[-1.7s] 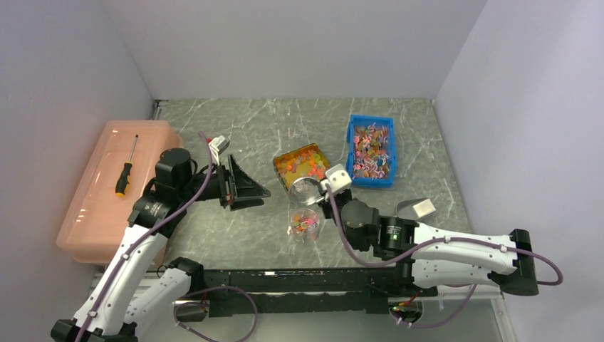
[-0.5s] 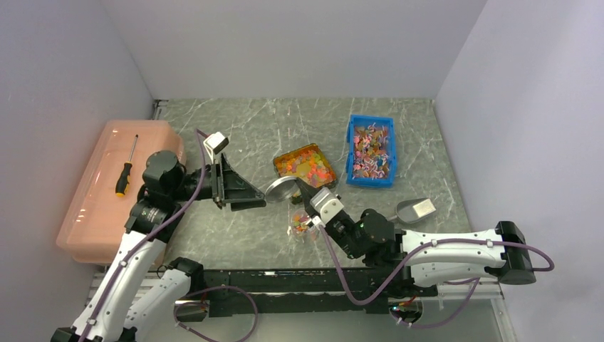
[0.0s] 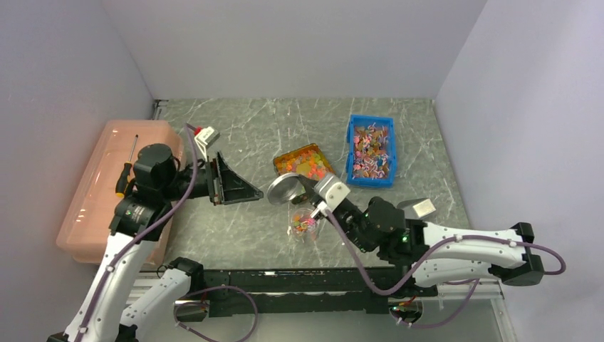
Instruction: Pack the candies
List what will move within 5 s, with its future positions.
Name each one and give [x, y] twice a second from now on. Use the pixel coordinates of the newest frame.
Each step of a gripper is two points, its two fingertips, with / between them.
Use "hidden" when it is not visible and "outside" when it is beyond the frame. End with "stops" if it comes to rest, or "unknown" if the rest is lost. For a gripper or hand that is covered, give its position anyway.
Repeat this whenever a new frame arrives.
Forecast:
round silver lid: [284, 188] [277, 192] [270, 194] [267, 192] [266, 190] [267, 191] [266, 193] hidden hidden [287, 201] [283, 201]
robot's left gripper: [258, 195]/[263, 193] [250, 191]/[261, 197] [247, 191]/[259, 199] [250, 194]/[257, 199] [252, 195]/[255, 197] [252, 194]/[253, 195] [252, 196]/[254, 197] [265, 204]/[267, 207] [270, 204]/[273, 206] [276, 207]/[278, 210] [277, 210]/[279, 213]
robot's right gripper: [298, 175]/[298, 175] [286, 174]/[286, 174] [284, 183]/[284, 183] [277, 179]/[277, 179] [279, 178]/[279, 178] [283, 185]/[290, 178] [307, 166]/[322, 161] [310, 174]/[321, 177] [294, 181]/[301, 189] [285, 187]/[290, 195] [287, 190]/[288, 192]

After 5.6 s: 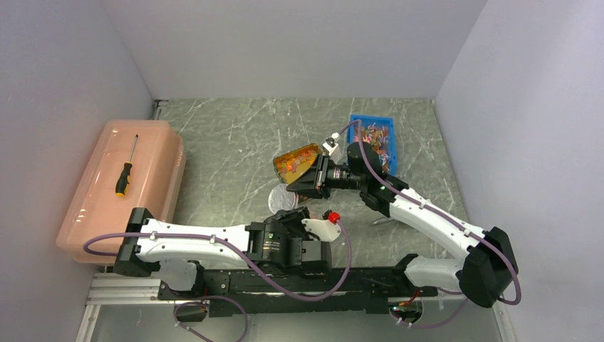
round silver lid: [283, 198] [289, 204] [296, 210] [299, 212] [302, 216] [303, 216] [302, 214] [302, 213] [304, 216] stops
robot's left gripper: [281, 211]/[287, 222] [285, 206]/[298, 228] [275, 193]/[294, 211] [263, 201]/[281, 204] [273, 217]/[284, 213] [279, 221]/[288, 215] [282, 219]/[290, 213] [287, 220]/[295, 214] stops
robot's right gripper: [287, 189]/[288, 190] [290, 188]/[291, 190] [300, 196]/[300, 197] [305, 202]/[306, 204] [309, 205]/[309, 206] [309, 204]/[310, 206] [308, 203]/[308, 204] [308, 204]/[308, 205] [309, 205]/[309, 207] [310, 209]/[310, 210] [310, 208]/[310, 213]

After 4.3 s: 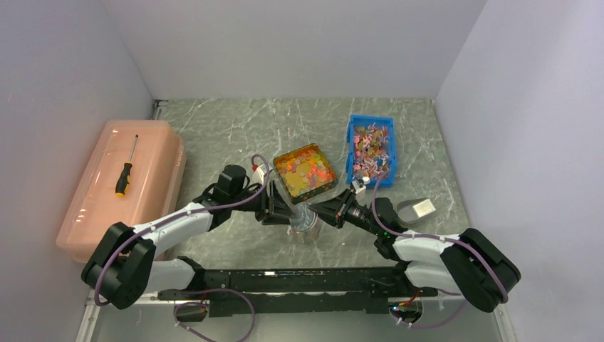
robot's right gripper: [309, 207]/[309, 208] [309, 209]/[310, 210] [311, 209]/[312, 214] [313, 209]/[315, 215] [314, 207]/[318, 212] [315, 207]/[318, 212] [317, 208]/[321, 212] [313, 207]/[319, 211] [310, 209]/[315, 213] [311, 209]/[318, 212] [312, 208]/[314, 209]

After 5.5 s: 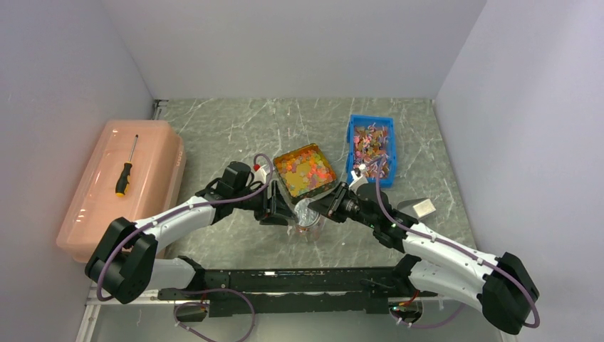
round silver lid: [307, 212] [305, 215] [304, 217] [302, 219] [298, 222] [299, 223] [300, 223] [301, 222] [301, 222] [302, 220] [305, 216]
clear jar of candies: [305, 225] [305, 226] [305, 226] [306, 225] [308, 225] [308, 225] [309, 225] [312, 225] [314, 225] [326, 227] [328, 228]
robot's left gripper: [287, 223]/[296, 218] [287, 222]/[296, 217] [289, 222]/[296, 218] [292, 220]/[298, 217] [295, 219]/[301, 216] [298, 215]/[303, 212] [299, 216]/[305, 213] [299, 216]/[305, 213] [299, 216]/[305, 213] [299, 217]/[304, 214] [294, 215]/[301, 212]
robot's right gripper: [309, 205]/[311, 206] [308, 209]/[309, 210] [307, 208]/[309, 210] [308, 208]/[311, 211] [311, 209]/[316, 212] [308, 213]/[313, 216] [303, 214]/[308, 217] [300, 216]/[304, 218] [300, 216]/[301, 217] [301, 215]/[301, 215] [304, 213]/[304, 213]

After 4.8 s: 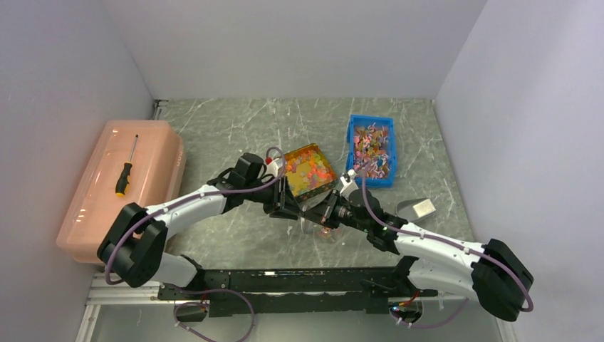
round silver lid: [303, 216] [310, 216] [314, 211] [318, 203] [312, 189] [309, 186] [308, 191] [309, 195] [312, 197] [313, 205] [309, 208]
robot's left gripper: [297, 217]/[303, 214] [290, 211]/[298, 207] [300, 217]/[307, 214] [305, 212]/[312, 205] [309, 203]/[307, 193] [307, 200]/[301, 193] [305, 198]/[302, 194] [304, 197]/[302, 196] [306, 197]/[305, 196] [308, 204]/[308, 203] [302, 208]/[303, 208]
robot's right gripper: [302, 214]/[302, 214] [311, 211]/[311, 211] [318, 211]/[318, 211] [325, 201]/[325, 201] [323, 186]/[323, 186] [319, 185]/[319, 185] [317, 193]/[317, 193] [328, 199]/[326, 199] [336, 200]/[330, 200] [333, 209]/[340, 213] [343, 216]/[354, 221]

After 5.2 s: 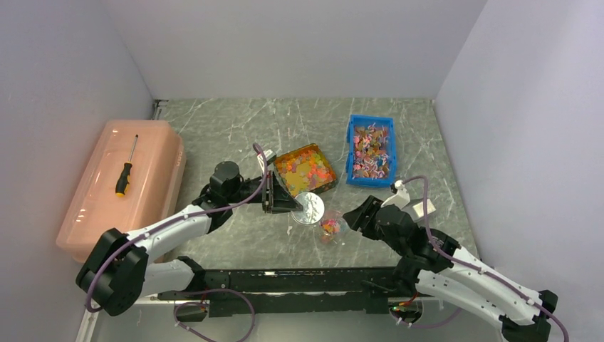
clear jar of candies: [332, 228] [331, 227] [321, 226] [312, 225] stops
robot's right gripper: [345, 215]/[357, 220] [337, 223]/[351, 229] [321, 224]/[334, 229] [316, 208]/[329, 212] [328, 204]/[341, 208] [319, 209]/[332, 212] [318, 210]/[324, 212] [321, 210]/[323, 211] stops

